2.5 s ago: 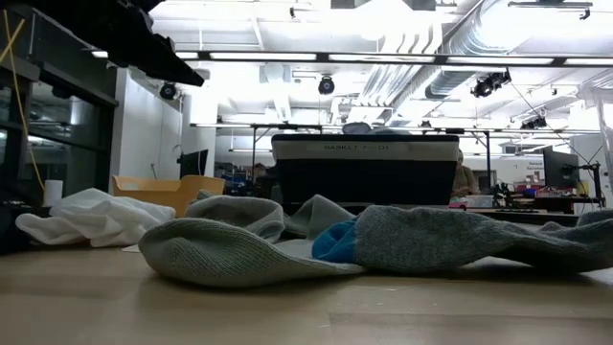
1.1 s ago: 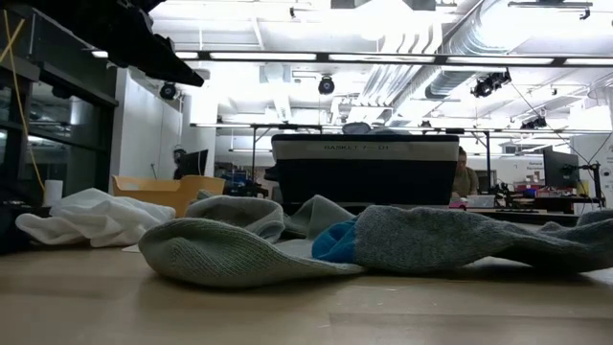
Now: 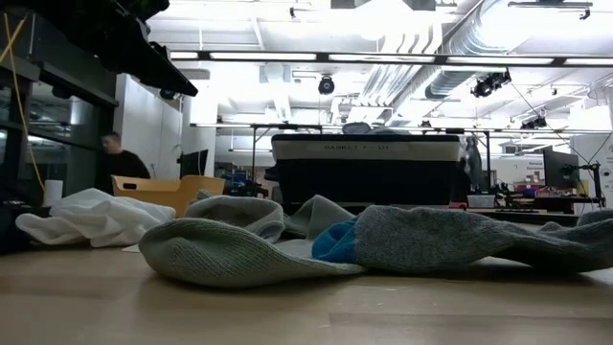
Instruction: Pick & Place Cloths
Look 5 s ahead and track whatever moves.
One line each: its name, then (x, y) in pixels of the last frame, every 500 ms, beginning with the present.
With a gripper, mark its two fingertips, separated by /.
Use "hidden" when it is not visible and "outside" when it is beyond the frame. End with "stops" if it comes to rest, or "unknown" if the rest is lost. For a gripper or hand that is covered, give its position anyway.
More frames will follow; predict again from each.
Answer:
black socks: (10, 228) (10, 228) (10, 228) (10, 228) (10, 228) (11, 230) (13, 232) (15, 233) (15, 234) (19, 227) (21, 222)
robot's left gripper: (195, 91)/(185, 84) (196, 89)/(186, 82) (162, 102)/(145, 81) outside outside outside outside outside outside (7, 188)/(7, 189) (51, 147)/(37, 151)

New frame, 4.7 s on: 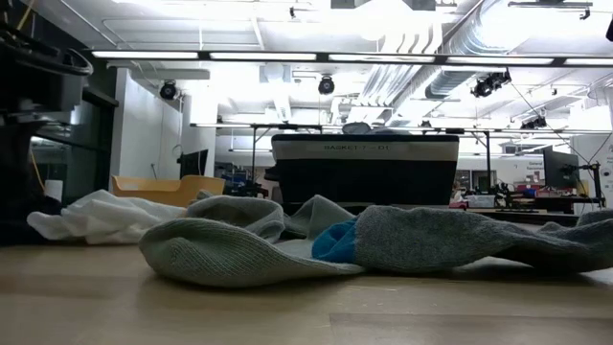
black socks: (21, 222) (21, 222) (21, 221) (21, 221) (21, 222) (24, 218) (29, 198) (35, 177) (158, 65) (244, 21) (283, 23)
robot's left gripper: (22, 185)/(21, 185) (59, 108)/(23, 108) (17, 130)/outside outside outside outside outside outside outside outside outside
robot's right gripper: outside outside outside outside outside outside outside outside outside/(571, 18) outside outside

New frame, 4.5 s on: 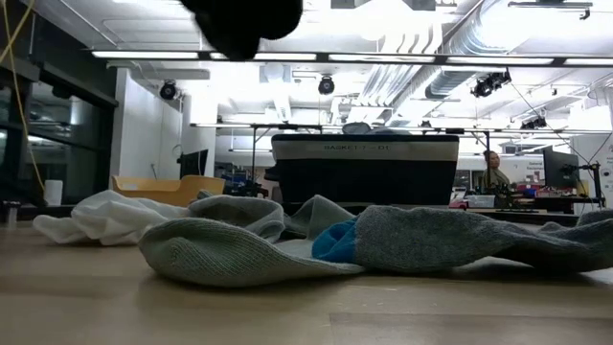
black socks: (244, 21) (283, 23) (296, 21) (292, 19) (290, 28) (280, 34) (285, 33) (290, 31) (296, 21) (306, 16) (316, 20)
robot's left gripper: outside outside outside outside outside outside (242, 11)/(240, 11) outside outside outside outside
robot's right gripper: outside outside outside outside outside outside outside/(305, 6) outside/(301, 6) outside outside outside

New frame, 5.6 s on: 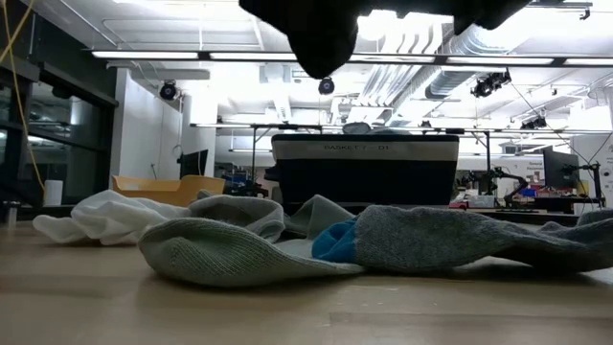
black socks: (329, 29) (398, 14) (535, 2) hidden hidden hidden hidden hidden hidden hidden hidden
robot's left gripper: outside outside outside (233, 4)/outside (233, 4)/outside (233, 4)/outside (231, 6)/outside (231, 7)/outside (230, 8)/outside stops

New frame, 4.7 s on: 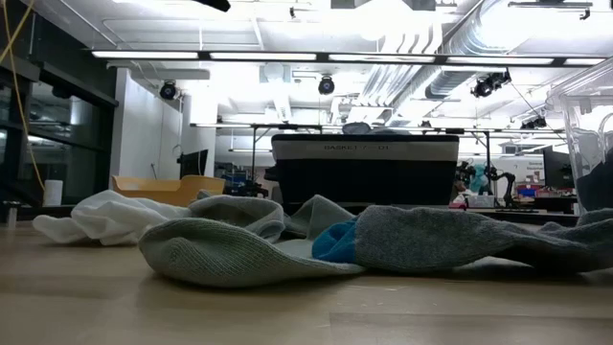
robot's left gripper: (227, 11)/outside (227, 11)/outside (227, 12)/outside (225, 15)/(215, 1) (223, 27)/(212, 14) (226, 24)/(216, 10) (224, 26)/(214, 13) (219, 31)/(208, 18) (213, 37)/(202, 25) stops
robot's right gripper: outside outside outside outside outside outside outside outside/(465, 12) (416, 6)/(403, 65) (422, 57)/(391, 112) (522, 154)/(440, 181)

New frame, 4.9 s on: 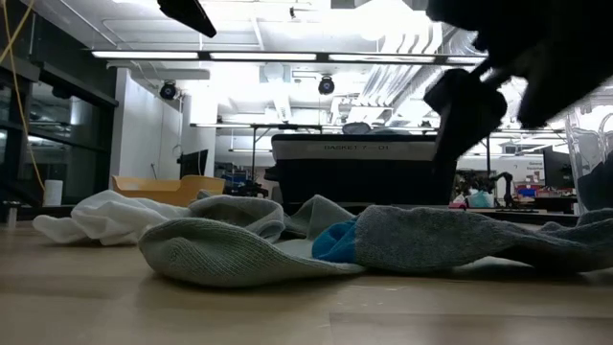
gray socks with blue toes: (467, 240) (467, 241) (466, 243) (446, 207) (400, 118) (354, 29) (329, 14) (316, 5) stops
robot's left gripper: (213, 37)/(202, 25) (213, 37)/(202, 25) (213, 37)/(202, 25) (213, 37)/(202, 25) (216, 34)/(206, 21) (231, 18)/(222, 3) outside outside outside outside outside
robot's right gripper: (509, 122)/(436, 161) (558, 236)/(445, 224) (537, 251)/(471, 241) (529, 250)/(527, 250) (474, 103)/(474, 103) (349, 7)/(349, 8) outside outside outside outside outside

